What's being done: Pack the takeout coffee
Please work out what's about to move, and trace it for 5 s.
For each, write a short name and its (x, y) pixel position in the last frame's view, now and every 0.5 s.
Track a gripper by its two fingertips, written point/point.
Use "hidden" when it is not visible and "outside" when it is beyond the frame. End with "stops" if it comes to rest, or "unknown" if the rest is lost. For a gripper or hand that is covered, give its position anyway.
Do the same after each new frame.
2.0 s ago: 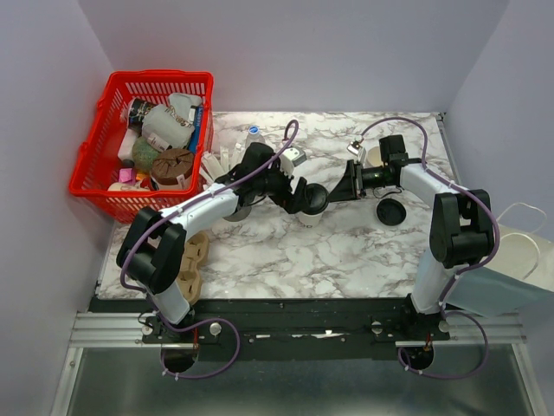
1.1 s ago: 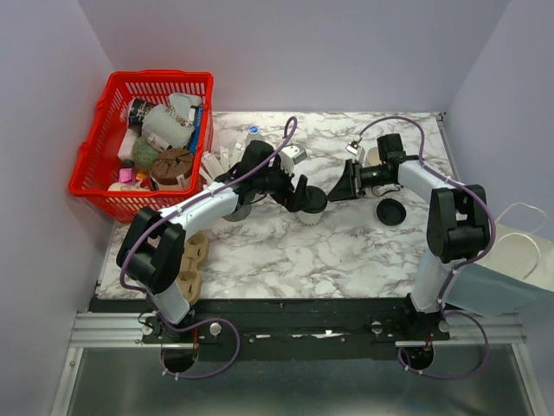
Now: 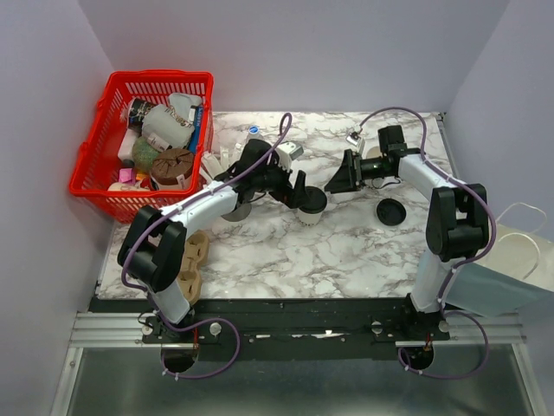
robot's right gripper: (325, 188)/(331, 191) (320, 195)/(326, 197) (318, 199)/(324, 200) (319, 201)/(324, 202) (319, 202)/(323, 203) (319, 203)/(322, 204) (318, 202)/(321, 202) (317, 190)/(322, 185) (311, 202)/(313, 183) (310, 211)/(310, 188) (310, 211)/(309, 190)

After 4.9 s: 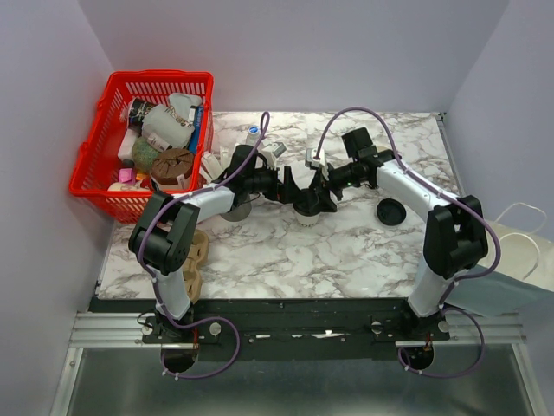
white paper coffee cup: (307, 211) (306, 211) (306, 210) (305, 210) (303, 210) (303, 210) (303, 210) (302, 218) (300, 216) (295, 199) (289, 180)
black cup lid: (307, 202) (306, 203) (306, 201) (305, 200) (303, 201) (303, 201) (304, 200) (310, 202) (310, 202) (301, 189) (293, 173)
robot's left gripper: (290, 192)/(305, 197) (290, 194)/(305, 199) (290, 192)/(304, 196) (289, 191)/(303, 195) (292, 185)/(307, 190) (276, 187)/(294, 192) (278, 184)/(295, 191) (286, 167)/(302, 176) (282, 162)/(298, 174) (263, 155)/(280, 171) (228, 136)/(253, 151)
robot's right gripper: (310, 211)/(309, 189) (310, 213)/(309, 191) (308, 210)/(308, 189) (307, 210)/(307, 190) (306, 211)/(307, 190) (306, 211)/(307, 190) (306, 209)/(308, 189) (310, 218)/(313, 197) (309, 219)/(313, 198) (301, 200)/(307, 175) (292, 184)/(295, 159)

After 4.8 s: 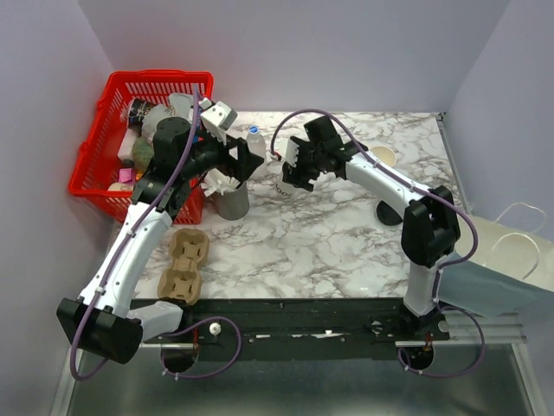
robot's left gripper: (240, 141)/(263, 157) (218, 137)/(245, 152) (215, 143)/(242, 156) (216, 149)/(242, 162) (212, 161)/(237, 179) (199, 199)/(216, 222) (181, 247)/(198, 259) (180, 258)/(194, 267) stops
robot's right gripper: (294, 185)/(298, 160) (291, 185)/(293, 158) (289, 183)/(292, 156) (286, 185)/(289, 158) (285, 186)/(290, 159) (319, 194)/(334, 170) (320, 191)/(337, 172) (318, 191)/(335, 171) stops

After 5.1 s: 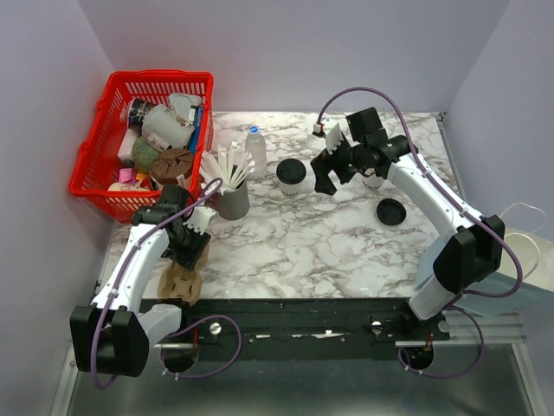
brown cardboard cup carrier: (184, 265) (184, 265) (184, 265) (185, 261) (214, 251) (234, 246) (242, 245) stops
robot's left gripper: (181, 260)/(193, 268) (179, 264)/(191, 271) (181, 263)/(190, 268) (182, 257)/(191, 262) (211, 241)/(215, 249) (238, 247)/(242, 254) (241, 240)/(246, 247) (244, 231)/(253, 241) (262, 222)/(270, 234) (265, 221)/(272, 233) (269, 216)/(276, 228)
robot's right gripper: (316, 189)/(333, 170) (316, 189)/(332, 169) (316, 189)/(332, 169) (316, 190)/(332, 170) (314, 179)/(331, 159) (321, 152)/(342, 128) (387, 135)/(420, 113) (494, 157)/(545, 141) (512, 200)/outside (497, 232)/(525, 212) (487, 227)/(494, 220)

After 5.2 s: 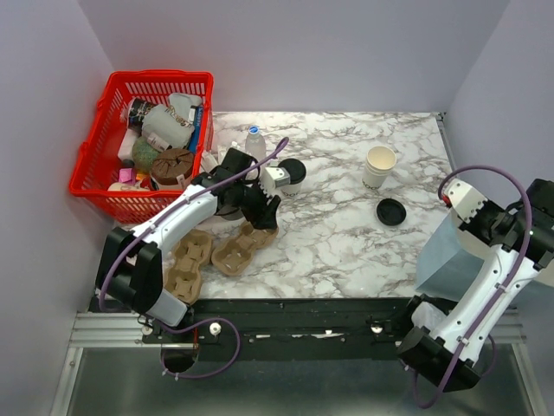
light blue paper bag: (489, 261) (444, 218) (389, 222) (358, 225) (357, 219) (352, 210) stops
robot's left gripper: (270, 215)/(277, 227) (270, 218)/(277, 229) (267, 219)/(274, 231) (262, 220)/(269, 231) (257, 217)/(267, 231) (253, 218)/(263, 233) (253, 221)/(262, 236) (252, 222)/(261, 237) (253, 221)/(262, 236) (253, 222)/(263, 237) (249, 224)/(259, 238)
robot's right gripper: (482, 225)/(482, 225) (418, 202)/(418, 202) (390, 193)/(390, 193) (370, 201)/(370, 201) (359, 185)/(368, 174) (364, 175)/(371, 153) (366, 163)/(367, 140) (361, 174)/(359, 156) (368, 173)/(367, 155) (357, 175)/(355, 163) (354, 171)/(354, 171)

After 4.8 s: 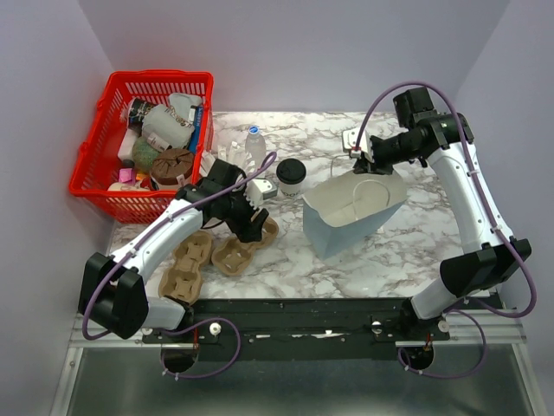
brown cardboard cup carrier: (245, 245) (245, 244) (245, 244) (245, 244) (245, 243) (245, 242) (256, 209) (293, 143) (331, 143) (335, 167) (334, 159)
light blue paper bag: (351, 211) (348, 209) (337, 213) (341, 215) (345, 215) (348, 215) (351, 214) (347, 213) stops
robot's left gripper: (252, 224)/(261, 239) (242, 230)/(252, 244) (238, 234)/(247, 244) (239, 236)/(249, 245) (242, 240)/(250, 248) (243, 242)/(248, 247) (251, 212)/(256, 220) (284, 131)/(290, 140) (322, 146)/(326, 156) (325, 168)/(327, 178) (324, 156)/(326, 165)
robot's right gripper: (354, 172)/(354, 168) (354, 173)/(354, 173) (364, 188)/(364, 188) (368, 189)/(368, 189) (372, 191)/(372, 191) (374, 190)/(374, 190) (375, 189)/(375, 189) (372, 190)/(372, 190) (369, 188)/(369, 188) stops

